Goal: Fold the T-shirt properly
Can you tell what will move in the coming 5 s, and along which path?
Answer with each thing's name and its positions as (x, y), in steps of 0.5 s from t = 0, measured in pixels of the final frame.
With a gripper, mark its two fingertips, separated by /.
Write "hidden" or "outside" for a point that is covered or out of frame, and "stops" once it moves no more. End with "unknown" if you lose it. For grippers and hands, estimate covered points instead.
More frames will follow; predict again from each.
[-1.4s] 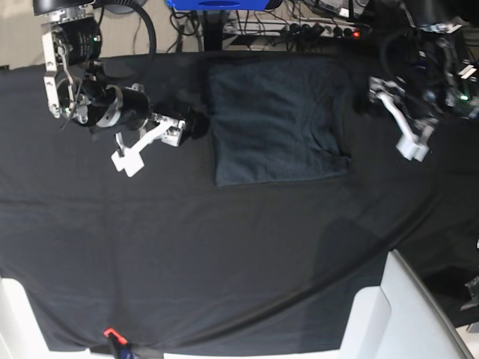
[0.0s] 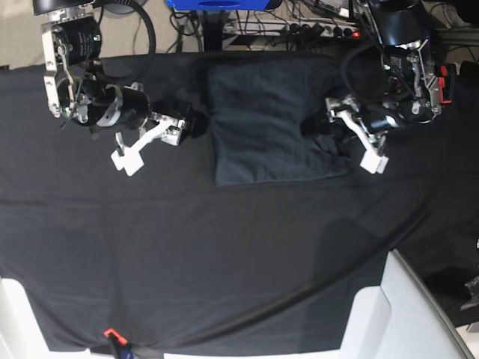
dark blue folded T-shirt: (278, 120) (278, 120) (279, 120) (279, 120) (277, 119) (276, 117) (275, 113) (271, 119) (267, 131) (262, 146) (255, 149)
robot's left gripper: (330, 130)/(303, 128) (319, 126)/(294, 124) (334, 123)/(309, 120) (341, 122)/(315, 118) (331, 113)/(304, 106) (312, 113)/(285, 108) (288, 106)/(285, 105) (326, 122)/(323, 120) (298, 142)/(295, 138) (268, 170)/(267, 165) (237, 168)/(237, 163)
robot's right gripper: (199, 136)/(169, 124) (198, 140)/(169, 129) (200, 140)/(171, 129) (199, 141)/(170, 129) (199, 141)/(169, 129) (199, 141)/(169, 129) (198, 141)/(168, 129) (198, 141)/(168, 129) (195, 146)/(166, 134) (133, 173)/(110, 152) (117, 179)/(97, 155)

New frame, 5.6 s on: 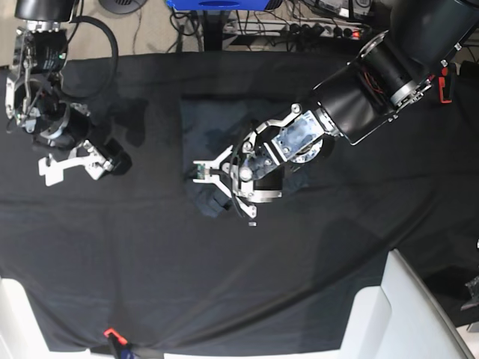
dark blue folded T-shirt: (246, 153) (247, 156) (247, 159) (248, 166) (255, 170) (249, 171) (249, 170) (249, 169) (250, 168) stops
robot's left gripper: (246, 175)/(247, 170) (251, 177)/(250, 172) (251, 184)/(251, 179) (254, 225)/(252, 185) (285, 258)/(284, 208) (269, 233)/(269, 183) (290, 190)/(290, 190) (281, 140)/(281, 140) (295, 122)/(295, 122) (300, 123)/(300, 123) (319, 173)/(319, 172)
robot's right gripper: (120, 174)/(100, 150) (154, 174)/(130, 155) (153, 175)/(128, 155) (152, 175)/(128, 155) (151, 174)/(126, 154) (156, 168)/(131, 149) (188, 155)/(159, 148) (169, 143)/(168, 143) (168, 139)/(168, 139) (168, 135)/(168, 135) (214, 127)/(214, 127)

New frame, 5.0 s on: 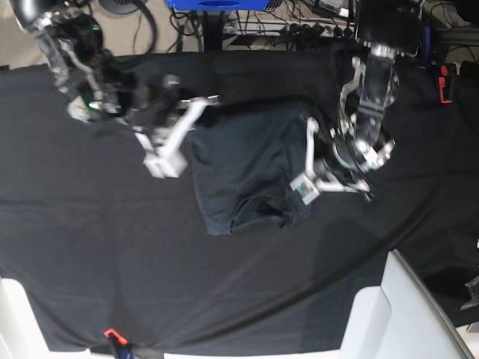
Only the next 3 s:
robot's left gripper: (319, 173)/(319, 172) (347, 189)/(346, 189) (363, 136)/(363, 136) (345, 109)/(345, 109) (336, 37)/(336, 37) outside (309, 4)/(309, 4)
robot's right gripper: (214, 127)/(214, 127) (223, 138)/(223, 138) (211, 123)/(211, 123) (179, 131)/(178, 131) (140, 36)/(139, 36) outside outside

